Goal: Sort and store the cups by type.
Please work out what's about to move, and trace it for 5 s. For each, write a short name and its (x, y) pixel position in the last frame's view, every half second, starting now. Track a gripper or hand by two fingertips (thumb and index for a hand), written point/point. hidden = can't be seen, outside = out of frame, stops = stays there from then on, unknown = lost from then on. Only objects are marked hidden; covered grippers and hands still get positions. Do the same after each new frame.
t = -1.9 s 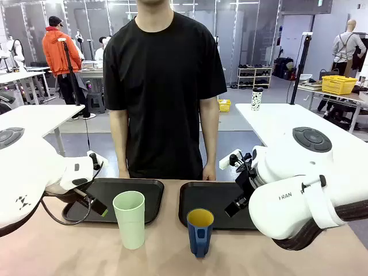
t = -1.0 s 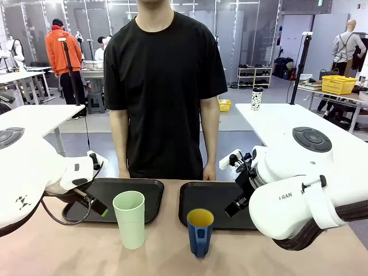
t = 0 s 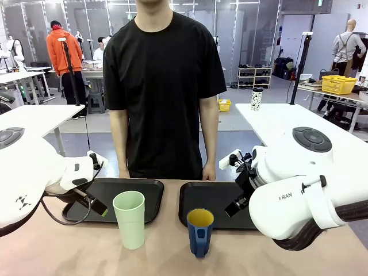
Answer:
hand on the left: (129, 183)/(125, 190) (129, 183)/(125, 190) (129, 183)/(125, 190) (129, 183)/(124, 190) (128, 183)/(124, 190) (128, 183)/(124, 189) (128, 183)/(123, 189) (129, 164)/(124, 169) (134, 152)/(126, 160) (140, 153)/(129, 166) (147, 154)/(132, 172)
robot's left gripper: (104, 213)/(86, 200) (104, 210)/(86, 197) (109, 185)/(89, 170) (111, 177)/(91, 160) (109, 177)/(89, 160) (87, 181)/(67, 171) (79, 182)/(57, 177) stops
robot's right gripper: (248, 198)/(229, 212) (251, 195)/(232, 210) (262, 172)/(237, 187) (265, 163)/(238, 179) (265, 163)/(239, 180) (279, 177)/(252, 186) (285, 191)/(259, 191) stops

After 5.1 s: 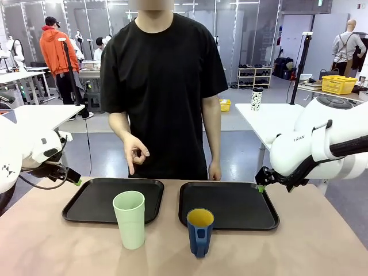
robot's left gripper: (79, 183)/(58, 179) (60, 206)/(53, 187) (47, 220)/(53, 197) (47, 220)/(53, 197) (34, 228)/(48, 204) (34, 229)/(49, 205) (50, 231)/(64, 207) (56, 228)/(69, 203) (64, 213)/(76, 191) (64, 211)/(75, 190) (67, 214)/(79, 193)

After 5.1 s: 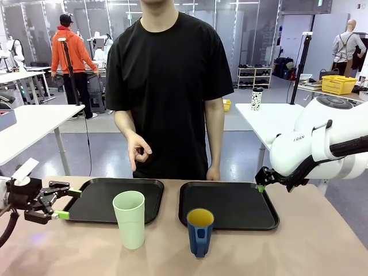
hand on the left: (151, 153)/(134, 171) (153, 154)/(136, 172) (154, 155)/(137, 173) (154, 154)/(138, 173) stops
robot's left gripper: (69, 216)/(81, 195) (80, 222)/(92, 202) (92, 220)/(103, 201) (93, 218)/(103, 200) (96, 221)/(107, 202) (108, 225)/(119, 206) (117, 228)/(129, 209) (123, 233)/(135, 213) (130, 237)/(143, 217) (136, 239)/(149, 219) (140, 236)/(150, 221)

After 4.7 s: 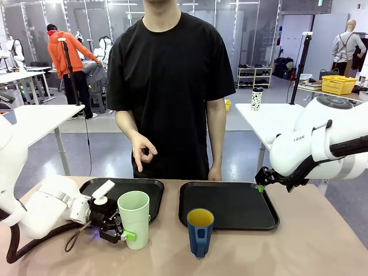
light green cup: (135, 219) (136, 217) (130, 211) (124, 205) (122, 203) (122, 204) (122, 204) (122, 204) (119, 201) (115, 198) (108, 191)
hand on the left: (156, 154)/(140, 171) (155, 153)/(139, 170) (148, 148)/(138, 159) (139, 157)/(135, 163) (132, 178)/(129, 183) (130, 174)/(125, 182) (132, 161)/(122, 175) (133, 148)/(118, 168) (137, 149)/(122, 169) (141, 150)/(126, 170) (144, 151)/(129, 171)
hand on the right: (210, 183)/(214, 188) (209, 183)/(213, 188) (209, 183)/(213, 188) (208, 183)/(212, 188) (206, 184)/(210, 189) (205, 183)/(209, 188) (203, 180)/(207, 184) (202, 177)/(205, 180) (203, 178)/(207, 181) (204, 179)/(208, 182) (205, 180)/(209, 184)
robot's left gripper: (138, 238)/(150, 221) (139, 236)/(151, 219) (136, 230)/(148, 212) (127, 222)/(139, 204) (127, 223)/(139, 205) (127, 224)/(139, 205) (127, 224)/(139, 205) (127, 224)/(139, 205) (127, 224)/(139, 205) (127, 224)/(139, 206) (113, 209)/(123, 193)

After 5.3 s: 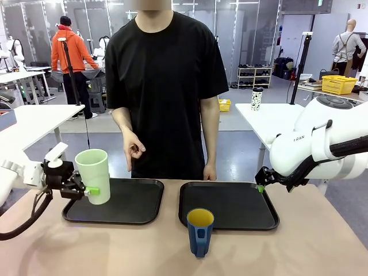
light green cup: (94, 176) (94, 164) (94, 163) (95, 167) (97, 175) (99, 179) (100, 180) stops
hand on the left: (144, 151)/(129, 171) (146, 150)/(130, 170) (146, 150)/(131, 170) (147, 150)/(131, 170) (147, 150)/(132, 170) (147, 151)/(133, 171) (148, 151)/(133, 171) (147, 151)/(134, 170) (143, 157)/(138, 170) (134, 180)/(129, 186) (134, 180)/(130, 186)
robot's left gripper: (101, 194)/(111, 179) (100, 178)/(108, 165) (101, 178)/(109, 165) (101, 181)/(109, 168) (103, 189)/(112, 176) (104, 193)/(113, 180) (104, 195)/(113, 182) (103, 195)/(114, 182) (102, 196)/(113, 182) (96, 195)/(107, 182) (82, 196)/(91, 183)

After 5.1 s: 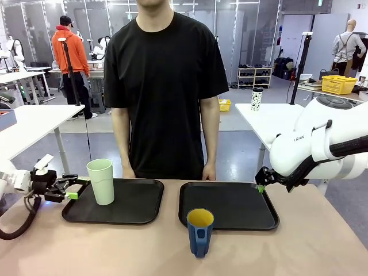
hand on the left: (135, 180)/(130, 186) (135, 180)/(130, 186) (135, 180)/(130, 186) (133, 180)/(128, 186) (129, 179)/(124, 185) (124, 178)/(120, 184) (122, 178)/(118, 184) (126, 179)/(122, 185) (128, 180)/(124, 186) stops
hand on the right: (204, 180)/(208, 184) (203, 179)/(207, 183) (198, 175)/(202, 180) (188, 166)/(195, 177) (180, 159)/(193, 180) (178, 159)/(192, 180) (179, 160)/(194, 181) (181, 164)/(195, 186) (182, 165)/(195, 188) stops
robot's left gripper: (79, 197)/(88, 183) (75, 195)/(82, 181) (75, 196)/(82, 182) (75, 196)/(82, 182) (52, 206)/(65, 189) (31, 221)/(44, 202) stops
robot's right gripper: (287, 191)/(261, 190) (287, 191)/(261, 190) (287, 191)/(261, 190) (287, 191)/(261, 190) (287, 191)/(261, 190) (287, 191)/(261, 190) (287, 191)/(261, 190) (285, 189)/(260, 190) (286, 178)/(274, 198) (269, 188)/(271, 212) (270, 190)/(272, 213)

